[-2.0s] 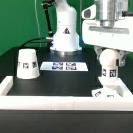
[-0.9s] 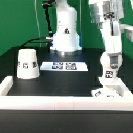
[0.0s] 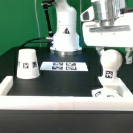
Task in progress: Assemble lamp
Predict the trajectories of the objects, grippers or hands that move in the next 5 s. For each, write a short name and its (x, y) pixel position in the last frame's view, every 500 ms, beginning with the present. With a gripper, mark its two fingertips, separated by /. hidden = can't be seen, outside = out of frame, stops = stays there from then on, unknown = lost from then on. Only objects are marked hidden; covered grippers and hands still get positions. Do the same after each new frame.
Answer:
gripper: (106, 61)/(125, 63) (101, 62)/(126, 61) (99, 63)/(123, 60) (102, 64)/(122, 61) (107, 66)/(116, 61) (114, 67)/(112, 62) (113, 67)/(107, 63) (112, 67)/(107, 63) (103, 67)/(111, 64) (100, 66)/(115, 64) (99, 64)/(118, 64)

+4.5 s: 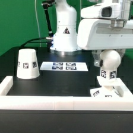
gripper: (100, 66)/(115, 64) (99, 64)/(118, 64) (98, 64)/(119, 65) (99, 64)/(119, 66) (100, 63)/(121, 67) (101, 60)/(126, 62) (101, 58)/(124, 59) (78, 53)/(100, 53) (61, 54)/(82, 55) (55, 53)/(75, 54) (32, 47)/(51, 47)

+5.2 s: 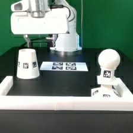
white lamp shade: (28, 64) (28, 64) (28, 64) (29, 64) (31, 63) (33, 63) (54, 46) (66, 39) (81, 36) (98, 33) (103, 32)
gripper: (32, 47)/(50, 47) (28, 48)/(46, 48) (28, 51)/(46, 51) (29, 54)/(43, 55) (35, 56)/(38, 56) (42, 56)/(43, 56) (68, 36)/(69, 36) (71, 31)/(72, 31) (88, 26)/(90, 25) (110, 19)/(112, 19) (114, 17)/(116, 16)

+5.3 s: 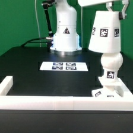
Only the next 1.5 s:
white lamp shade: (106, 32) (111, 49) (110, 61) (106, 68)
white lamp base: (108, 90) (108, 90) (106, 90) (104, 90)
gripper: (118, 21)/(119, 21) (126, 40)/(127, 40) (125, 48)/(127, 48) (115, 49)/(132, 48)

